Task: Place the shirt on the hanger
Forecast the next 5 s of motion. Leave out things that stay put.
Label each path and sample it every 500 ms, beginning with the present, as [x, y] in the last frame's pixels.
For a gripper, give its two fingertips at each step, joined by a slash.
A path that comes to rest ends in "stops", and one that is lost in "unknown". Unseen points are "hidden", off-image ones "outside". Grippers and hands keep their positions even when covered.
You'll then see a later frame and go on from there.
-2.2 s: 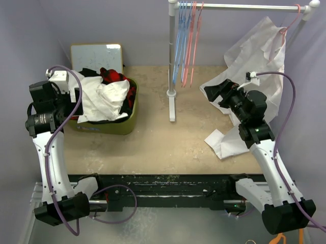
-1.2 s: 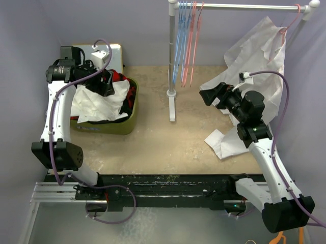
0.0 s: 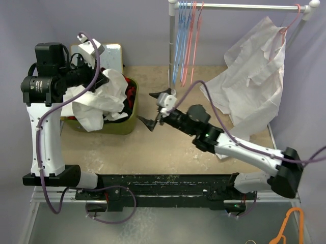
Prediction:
white shirt: [96, 100] [99, 101] [101, 101] [105, 100] [106, 95] [108, 84] [124, 74] [148, 114] [155, 127] stops
robot's left gripper: [109, 79]/[109, 79] [112, 84]/[112, 84] [111, 87]/[115, 90] [86, 99]/[105, 108] [100, 107]/[101, 107] [70, 46]/[70, 46] [68, 25]/[68, 25] [131, 88]/[131, 88] [127, 98]/[127, 98] [128, 102]/[128, 102] [135, 107]/[135, 107]
robot's right gripper: [137, 115]/[148, 95] [108, 110]/[115, 89] [105, 95]/[105, 94] [137, 88]/[137, 88] [136, 88]/[136, 88] [126, 51]/[126, 50] [146, 20]/[147, 19] [153, 99]/[157, 98] [181, 101]/[198, 95] [159, 127]/[172, 110] [145, 118]/[152, 106]

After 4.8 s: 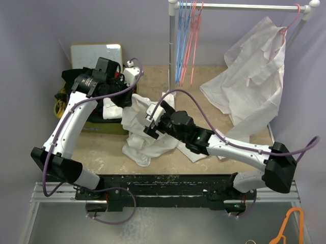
robot's left gripper: [132, 104]/[132, 104] [139, 110]/[139, 110] [140, 104]/[140, 104] [131, 105]/[132, 105] [126, 103]/[127, 104] [125, 102]/[126, 103] [126, 103]/[127, 103] stops
robot's right gripper: [146, 125]/[156, 108] [160, 103]/[160, 103] [167, 107]/[177, 102] [203, 67]/[211, 67] [193, 53]/[201, 53] [195, 53]/[203, 53] [193, 54]/[202, 54] [190, 55]/[199, 55] [191, 54]/[200, 54] [190, 50]/[204, 51] [189, 51]/[203, 52]

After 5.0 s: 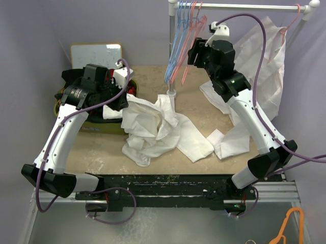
pink wire hanger: [194, 45] [195, 45] [198, 44] [203, 43] [213, 49] [222, 90] [202, 126] [191, 121] [183, 116] [185, 113] [182, 110]
robot's left gripper: [127, 104]/[128, 105] [128, 105]/[128, 105] [128, 105]/[129, 105] [128, 106]/[129, 106] [134, 113]/[135, 114] [137, 96]/[137, 96] [144, 99]/[144, 100] [147, 100]/[147, 100] [145, 99]/[146, 99] [141, 99]/[142, 100] [143, 96]/[143, 96]
robot's right gripper: [189, 51]/[202, 52] [188, 57]/[199, 57] [190, 69]/[197, 69] [200, 67]/[200, 67] [215, 67]/[215, 67] [227, 118]/[227, 118] [214, 154]/[214, 154] [206, 148]/[206, 148] [203, 138]/[203, 138] [206, 136]/[206, 136] [203, 135]/[203, 134]

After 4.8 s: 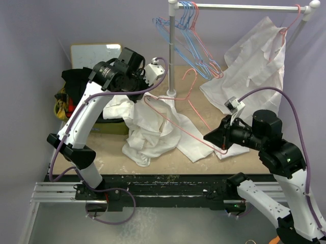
white shirt: [155, 127] [155, 126] [155, 126] [155, 126] [155, 126] [156, 126] [157, 125] [157, 121] [156, 117] [154, 109] [150, 115]
pink wire hanger: [186, 112] [177, 108] [170, 106] [167, 105] [165, 105] [165, 104] [166, 102] [164, 96] [160, 84] [158, 77] [147, 91]
robot's left gripper: [141, 98]/[142, 98] [145, 94]/[145, 94] [174, 105]/[174, 105] [132, 83]/[139, 90] [131, 95]/[145, 105] [140, 97]/[153, 104] [145, 98]/[145, 98] [143, 76]/[143, 76] [162, 76]/[162, 76] [157, 82]/[157, 82] [132, 96]/[142, 116]
robot's right gripper: [204, 135]/[204, 135] [197, 129]/[197, 129] [186, 124]/[186, 124] [182, 126]/[183, 126] [182, 125]/[183, 124] [181, 123]/[181, 123] [181, 123]/[181, 123] [182, 122]/[182, 122] [174, 109]/[174, 108] [174, 101]/[174, 101] [159, 112]/[160, 112]

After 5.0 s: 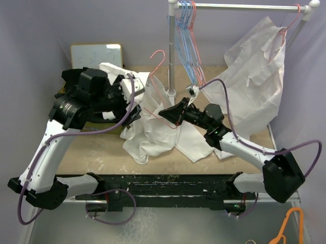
white shirt: [150, 115] [150, 120] [150, 121] [150, 121] [149, 121] [148, 122] [148, 123] [144, 127] [138, 128] [136, 128] [135, 128]
pink wire hanger: [146, 91] [142, 99] [141, 102] [141, 102] [140, 103] [138, 104] [136, 106] [129, 110] [123, 108] stops
robot's left gripper: [131, 96]/[141, 116] [118, 62]/[127, 82] [130, 72]/[133, 91] [132, 78]/[134, 91] [137, 91]/[137, 95] [139, 92]/[139, 97] [140, 98]/[140, 99] [132, 104]/[132, 104] [122, 100]/[122, 100] stops
robot's right gripper: [159, 112]/[159, 112] [157, 119]/[157, 118] [157, 120]/[157, 120] [157, 121]/[157, 121] [157, 121]/[157, 121] [156, 120]/[156, 120] [157, 119]/[158, 117] [161, 123]/[168, 108] [177, 129]/[187, 119] [164, 121]/[169, 116] [159, 123]/[163, 119]

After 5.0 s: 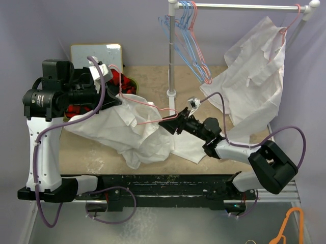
white shirt: [135, 128] [135, 129] [134, 128] [133, 121] [133, 115] [134, 115] [137, 128] [137, 130] [136, 130] [136, 130] [139, 132]
pink wire hanger: [123, 109] [118, 108] [115, 107] [112, 96] [111, 85] [111, 87] [124, 107] [126, 110] [126, 108] [129, 108] [136, 113]
robot's left gripper: [122, 101]/[122, 101] [115, 97]/[115, 98] [111, 99]/[111, 99] [109, 85]/[109, 85] [109, 74]/[109, 74] [111, 75]/[111, 75] [123, 101]/[123, 101] [127, 104]/[127, 104] [128, 103]/[128, 103] [130, 101]/[130, 101] [131, 102]/[131, 106]
robot's right gripper: [159, 122]/[162, 119] [167, 113]/[168, 113] [174, 104]/[174, 104] [146, 106]/[146, 106] [117, 90]/[117, 90] [143, 121]/[153, 110] [171, 104]/[185, 81] [159, 121]/[162, 104] [155, 116]/[157, 106] [148, 114]/[148, 112] [153, 119]/[153, 119]

